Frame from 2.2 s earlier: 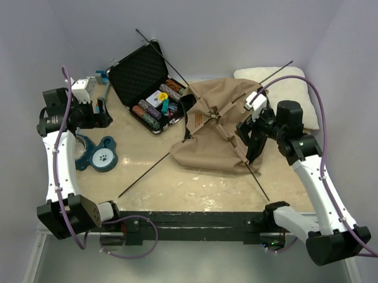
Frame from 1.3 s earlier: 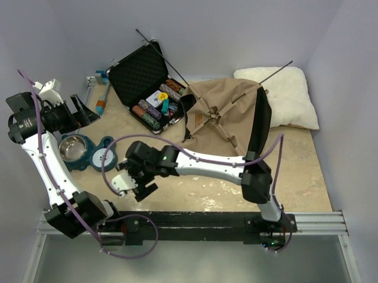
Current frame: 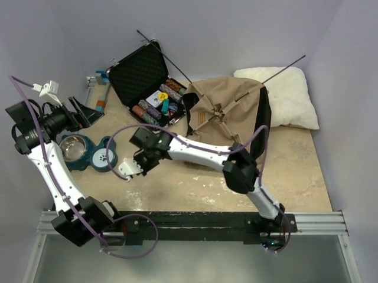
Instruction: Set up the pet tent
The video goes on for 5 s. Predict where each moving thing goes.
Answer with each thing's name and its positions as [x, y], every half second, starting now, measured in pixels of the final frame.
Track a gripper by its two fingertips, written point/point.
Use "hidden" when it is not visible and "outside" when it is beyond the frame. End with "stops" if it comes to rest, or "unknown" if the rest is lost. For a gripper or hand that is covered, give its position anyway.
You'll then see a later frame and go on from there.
tan and black pet tent with poles: [224, 121] [227, 113] [228, 113] [230, 113] [227, 116] [220, 121] [212, 126] [210, 127] [210, 128] stops
robot's left gripper: [89, 115]/[102, 112] [123, 126]/[136, 133] [154, 129]/[162, 142] [172, 112]/[179, 126] [179, 119]/[182, 125] [159, 118]/[159, 118] [145, 123]/[145, 123] [144, 123]/[144, 123] [144, 124]/[144, 124] stops
robot's right gripper: [144, 166]/[144, 166] [145, 115]/[145, 115] [150, 101]/[150, 101] [153, 96]/[153, 96] [154, 95]/[154, 95] [174, 102]/[174, 102] [177, 113]/[177, 113] [176, 118]/[176, 118] [174, 119]/[174, 118] [172, 121]/[172, 121] [171, 122]/[171, 122]

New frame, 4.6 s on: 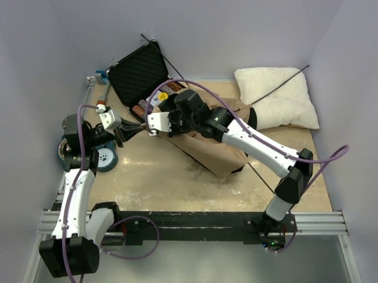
robot's left gripper: [144, 126]/[144, 126] [144, 128]/[144, 128] [144, 130]/[144, 130] [144, 129]/[144, 130] [144, 129]/[144, 129] [144, 128]/[144, 128] [144, 128]/[144, 128] [147, 127]/[147, 127] [149, 135]/[149, 135] stops

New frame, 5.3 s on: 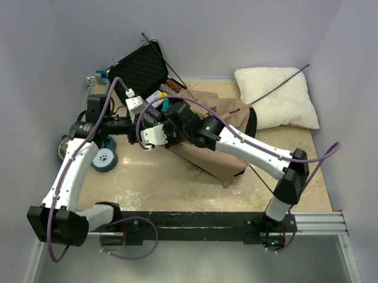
robot's left gripper: [156, 133]/[157, 135] [160, 134]/[160, 134] [155, 140]/[155, 141] [153, 143]/[153, 143] [150, 147]/[151, 148] [149, 145]/[151, 149] [152, 125]/[156, 135] [164, 151]/[166, 156] [169, 153]/[169, 154] [162, 160]/[162, 160] [160, 161]/[160, 161]
robot's right gripper: [169, 130]/[169, 130] [170, 131]/[170, 131] [189, 119]/[194, 102] [209, 127]/[219, 114] [208, 131]/[213, 125] [214, 123]/[214, 123] [214, 120]/[214, 120] [214, 120]/[214, 120] [214, 119]/[214, 119] [223, 112]/[223, 112] [225, 110]/[225, 110]

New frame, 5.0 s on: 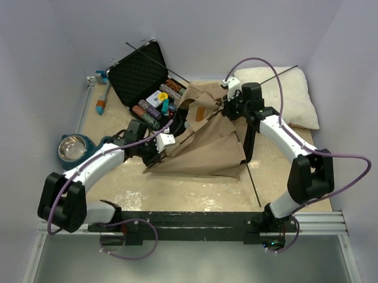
tan and black pet tent with poles: [208, 134] [217, 98] [233, 71] [227, 84] [212, 131] [208, 135] [202, 144] [200, 156] [198, 155] [196, 156] [200, 157]
robot's left gripper: [160, 161]/[160, 161] [164, 144]/[165, 148] [167, 117]/[174, 138] [170, 99]/[176, 122] [178, 57]/[184, 77] [182, 51]/[192, 67] [192, 52]/[201, 65] [164, 46]/[175, 46] [178, 69]/[185, 64] [195, 80]/[199, 78] [181, 84]/[189, 80]
robot's right gripper: [225, 110]/[225, 110] [230, 82]/[230, 82] [247, 60]/[247, 60] [239, 72]/[239, 72] [220, 108]/[220, 108] [219, 109]/[219, 109] [205, 119]/[205, 119] [200, 128]/[200, 128] [197, 130]/[197, 129] [194, 131]/[194, 131] [198, 129]/[198, 129]

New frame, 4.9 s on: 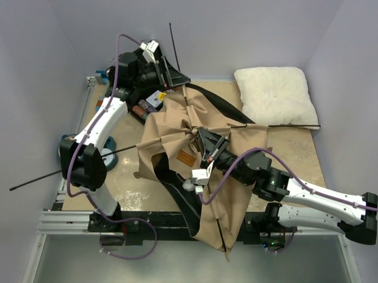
tan and black pet tent with poles: [200, 158] [200, 155] [199, 154] [190, 160] [181, 159] [181, 125] [186, 86] [199, 87] [207, 91] [226, 109] [209, 143]
robot's left gripper: [181, 83]/[190, 79] [181, 63]/[184, 63] [185, 60]/[185, 60] [181, 84]/[181, 84] [178, 90]/[178, 90] [176, 61]/[176, 61] [177, 47]/[177, 47] [180, 75]/[180, 75] [181, 69]/[181, 69] [182, 93]/[182, 93] [186, 102]/[186, 102]
robot's right gripper: [198, 129]/[198, 129] [199, 130]/[199, 130] [196, 132]/[196, 132] [186, 137]/[186, 137] [177, 129]/[177, 128] [184, 106]/[184, 106] [192, 80]/[192, 80] [200, 101]/[200, 101] [194, 105]/[194, 105] [197, 122]/[199, 119] [188, 119]/[198, 98]

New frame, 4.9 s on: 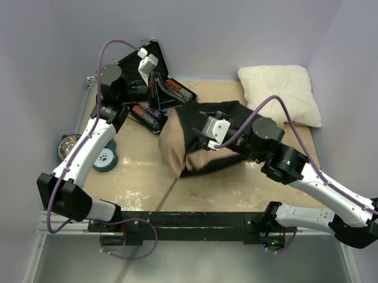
tan and black pet tent with poles: [210, 139] [208, 156] [208, 156] [208, 156] [208, 156] [208, 156] [210, 152] [207, 134] [208, 120] [210, 116] [210, 116]
robot's left gripper: [185, 101]/[185, 101] [181, 96]/[183, 102] [149, 104]/[156, 107] [149, 115]/[156, 120] [150, 116]/[157, 120] [145, 115]/[153, 118] [143, 114]/[151, 118] [110, 86]/[116, 93] [97, 83]/[101, 86] [104, 82]/[111, 96] [100, 69]/[107, 89]
robot's right gripper: [193, 127]/[199, 112] [180, 168]/[178, 141] [173, 235]/[162, 229] [177, 223]/[170, 219] [176, 218]/[169, 215] [176, 227]/[169, 226] [171, 223]/[171, 223] [153, 174]/[153, 174] [155, 130]/[155, 130] [155, 120]/[155, 120] [156, 117]/[156, 117]

